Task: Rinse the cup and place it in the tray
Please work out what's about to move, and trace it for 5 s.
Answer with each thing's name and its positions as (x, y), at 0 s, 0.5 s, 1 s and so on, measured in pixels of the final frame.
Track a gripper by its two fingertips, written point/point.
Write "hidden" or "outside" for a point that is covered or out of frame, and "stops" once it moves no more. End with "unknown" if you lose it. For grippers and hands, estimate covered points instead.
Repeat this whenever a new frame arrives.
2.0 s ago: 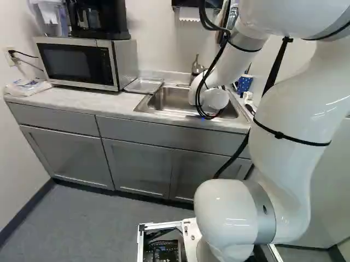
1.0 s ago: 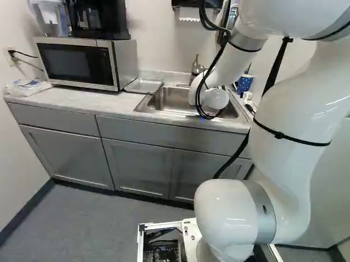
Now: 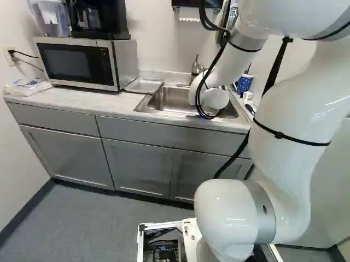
robot gripper: (193, 94)/(206, 96) (193, 94)/(206, 96) (193, 94)/(206, 96) (193, 94)/(206, 96) (193, 94)/(206, 96) (193, 94)/(205, 96) (191, 94)/(204, 96) (185, 94)/(198, 96) (178, 94)/(191, 96) (171, 92)/(184, 93) (168, 88)/(181, 89)

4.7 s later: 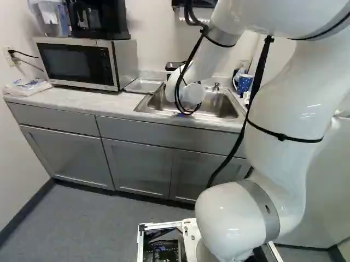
robot gripper: (168, 91)/(181, 92) (168, 87)/(181, 88) (167, 82)/(180, 84) (167, 79)/(180, 81) (168, 77)/(179, 82) (169, 75)/(178, 84) (171, 74)/(176, 85) (173, 74)/(174, 86) (175, 74)/(172, 86) (177, 75)/(170, 85) (179, 76)/(169, 84)

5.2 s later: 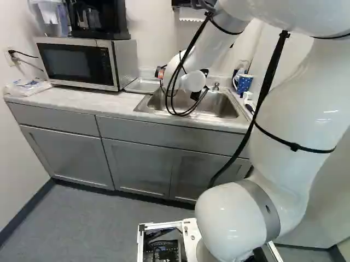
robot gripper: (179, 76)/(168, 83) (179, 76)/(168, 83) (179, 76)/(168, 83) (179, 75)/(169, 82) (179, 70)/(170, 78) (177, 68)/(172, 80) (174, 67)/(175, 80) (172, 67)/(177, 79) (170, 68)/(179, 78) (169, 69)/(180, 76) (168, 71)/(181, 75)

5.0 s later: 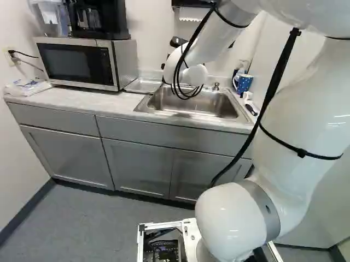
robot gripper: (168, 71)/(181, 75) (168, 72)/(181, 73) (162, 71)/(175, 72) (155, 69)/(167, 70) (149, 73)/(161, 74) (144, 77)/(155, 79) (142, 81)/(153, 82) (142, 81)/(153, 82) (140, 81)/(154, 82) (138, 80)/(156, 82) (137, 76)/(156, 78)

